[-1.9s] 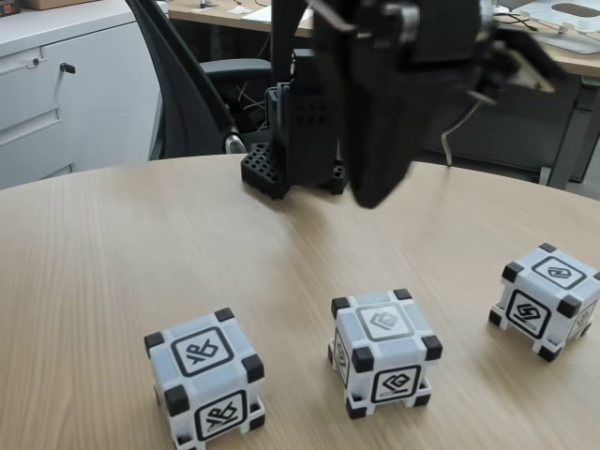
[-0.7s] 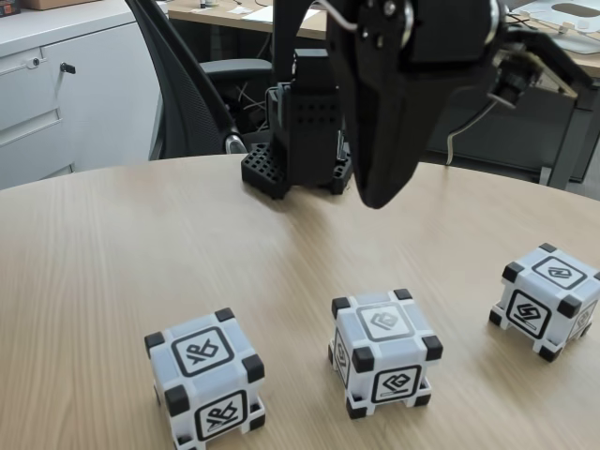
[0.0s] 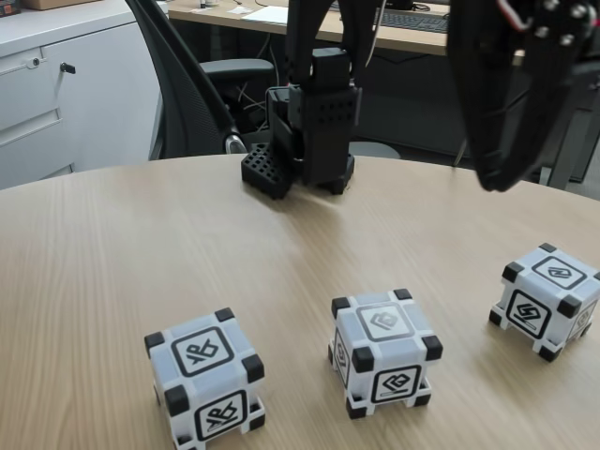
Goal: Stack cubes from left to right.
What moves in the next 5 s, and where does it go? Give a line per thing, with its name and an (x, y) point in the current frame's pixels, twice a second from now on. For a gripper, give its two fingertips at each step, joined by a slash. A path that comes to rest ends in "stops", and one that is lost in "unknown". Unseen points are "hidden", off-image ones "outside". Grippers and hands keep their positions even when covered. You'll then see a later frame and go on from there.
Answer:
white cube with paperclip-like symbol: (547, 301) (547, 301) (547, 301) (547, 301) (547, 301) (547, 301) (547, 301) (546, 300) (535, 296) (530, 283) (572, 254)
gripper: (496, 192)/(496, 192) (510, 210)/(511, 210) (504, 228)/(523, 240) (505, 229)/(580, 279) (534, 212)/outside (537, 210)/outside (520, 231)/outside (501, 249)/(574, 325) (481, 265)/(534, 332) (491, 279)/(527, 319) (542, 248)/(592, 282)

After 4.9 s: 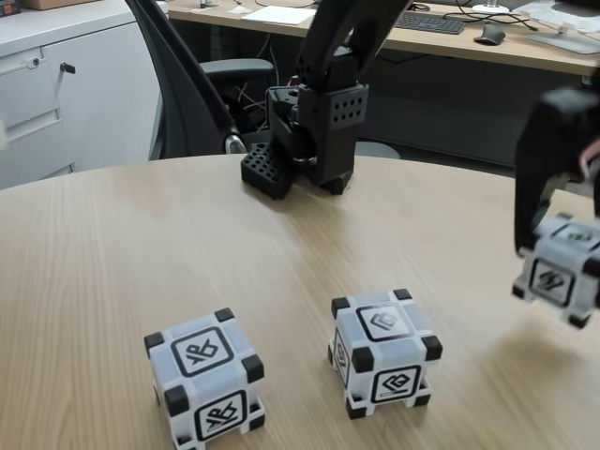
white cube with paperclip-like symbol: (564, 270) (577, 210) (479, 231) (250, 235) (188, 232) (195, 278) (194, 293) (192, 308) stops
gripper: (529, 261)/(575, 297) (566, 204)/outside (421, 229)/(438, 262) (239, 228)/(210, 259) (197, 225)/(152, 255) (202, 263)/(161, 303) (205, 278)/(168, 322) (205, 275)/(145, 355) (268, 283)/(235, 372) (335, 276)/(325, 368) (342, 273)/(351, 368)

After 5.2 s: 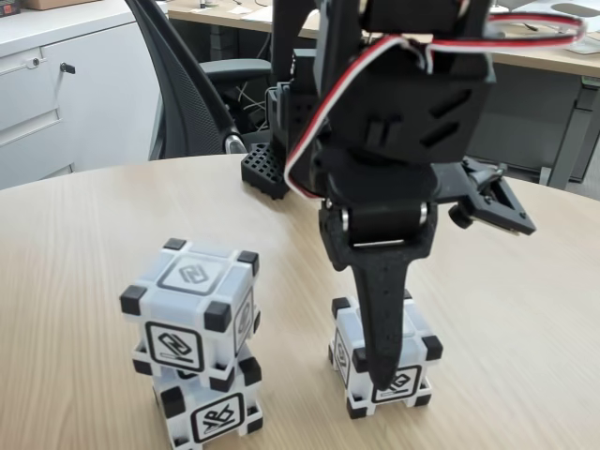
white cube with hooked diamond symbol: (384, 352) (384, 352) (384, 352) (381, 347) (379, 341) (384, 325) (401, 293) (418, 260) (416, 183) (300, 157) (189, 146)
gripper: (343, 274)/(356, 369) (351, 299)/(370, 401) (369, 305)/(391, 404) (374, 306)/(391, 395) (374, 307)/(386, 379) (364, 318)/(371, 375) (367, 316)/(375, 369) (399, 255)/(417, 297) (398, 190)/(413, 218) (308, 177)/(297, 200) (208, 167)/(173, 188)

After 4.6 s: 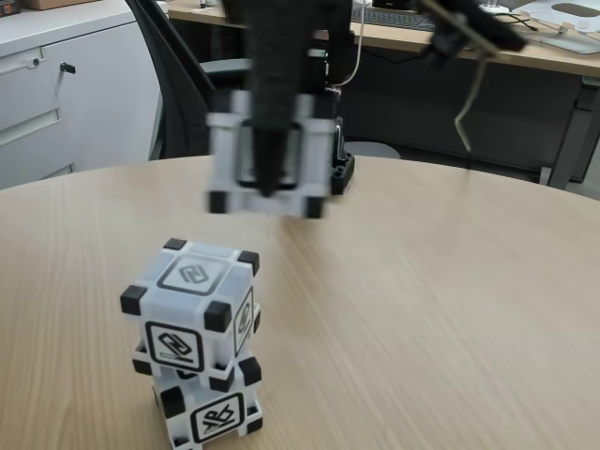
white cube with hooked diamond symbol: (271, 155) (169, 143) (171, 172) (157, 151) (154, 162) (169, 178) (208, 200) (218, 203) (218, 213) (217, 224) (217, 229)
gripper: (279, 176)/(261, 199) (203, 167)/(166, 186) (204, 184)/(168, 210) (190, 176)/(150, 197) (192, 189)/(148, 213) (198, 199)/(152, 225) (239, 210)/(202, 240) (248, 214)/(213, 245) (247, 219)/(212, 252) (245, 215)/(181, 277) (257, 214)/(197, 286)

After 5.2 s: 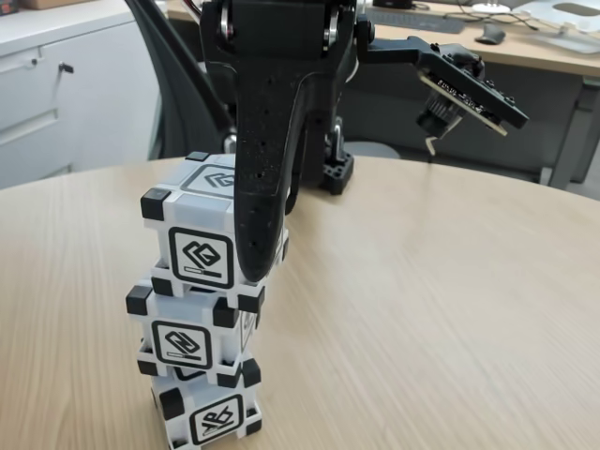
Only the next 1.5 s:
gripper: (291, 217)/(254, 293) (390, 220)/(424, 282) (417, 215)/(418, 216) (417, 215)/(417, 215)

